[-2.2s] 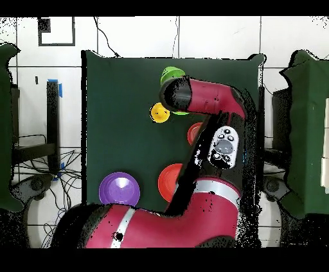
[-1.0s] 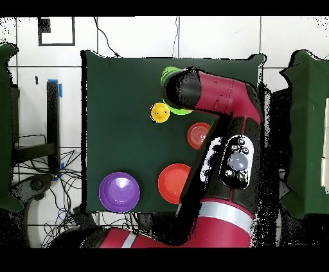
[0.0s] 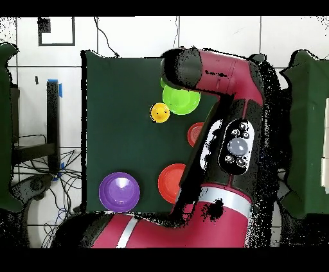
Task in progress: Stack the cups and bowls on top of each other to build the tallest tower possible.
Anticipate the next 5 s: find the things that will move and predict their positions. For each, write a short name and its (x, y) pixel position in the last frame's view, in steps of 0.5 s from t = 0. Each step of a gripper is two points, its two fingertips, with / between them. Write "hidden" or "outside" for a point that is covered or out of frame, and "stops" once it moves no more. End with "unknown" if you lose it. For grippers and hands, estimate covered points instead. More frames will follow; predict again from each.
gripper: (200, 57)/(209, 65) (198, 56)/(207, 63) (190, 58)/(199, 65) (184, 56)/(192, 62) (181, 50)/(189, 57) (176, 46)/(183, 55) (168, 46)/(174, 54) (164, 50)/(171, 58) (163, 54)/(170, 62) (169, 56)/(175, 64) (174, 57)/(180, 66)

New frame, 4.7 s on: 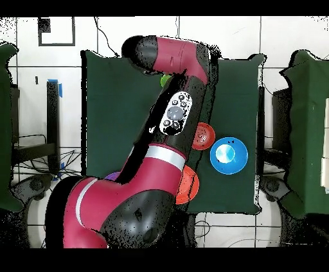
gripper: (173, 57)/(179, 66) (175, 58)/(181, 67) (171, 60)/(177, 68) (168, 60)/(174, 69) (165, 60)/(172, 68) (166, 62)/(173, 70) (171, 66)/(177, 74) (173, 68)/(179, 76) (171, 68)/(177, 76) stops

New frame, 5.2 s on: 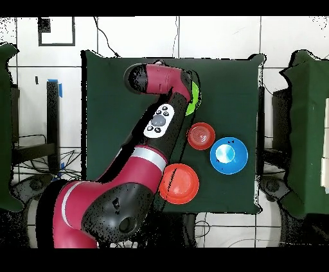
small green bowl: hidden (179, 83) (179, 85) (179, 83) hidden hidden hidden hidden (156, 95) (155, 102) (163, 107)
large green bowl: (182, 97) (193, 115) stops
small red bowl: (201, 136) (202, 146) stops
gripper: (171, 68)/(176, 75) (174, 72)/(174, 72) (174, 75)/(174, 75) (176, 71)/(176, 71) (177, 59)/(177, 59) (176, 52)/(176, 52) (179, 65)/(179, 65) (161, 72)/(161, 72) (145, 83)/(145, 83) (147, 89)/(147, 89) (155, 93)/(155, 93)

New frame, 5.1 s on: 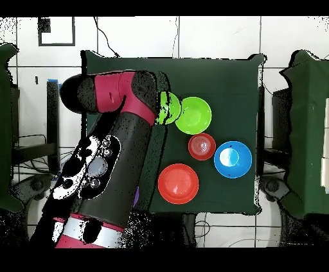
small green bowl: (164, 108) (170, 116) (172, 115) (171, 115) (171, 115) (172, 110) (172, 104) (170, 97) (165, 92) (160, 91) (159, 92)
gripper: (156, 95)/(156, 95) (161, 104)/(161, 104) (163, 104)/(163, 104) (163, 103)/(163, 103) (163, 104)/(163, 104) (164, 99)/(164, 99) (165, 93)/(165, 93) (162, 86)/(162, 86) (157, 81)/(157, 81) (151, 80)/(151, 80) (151, 80)/(151, 80)

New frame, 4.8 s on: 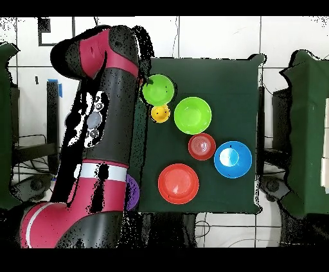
small green bowl: (158, 90) (160, 95) (165, 100) (166, 100) (164, 100) (164, 100) (164, 100) (164, 103) (164, 106) stops
gripper: (150, 80)/(150, 80) (153, 84)/(153, 84) (158, 89)/(158, 89) (158, 89)/(158, 89) (157, 89)/(157, 89) (156, 89)/(156, 89) (156, 89)/(156, 89) (156, 92)/(156, 92) stops

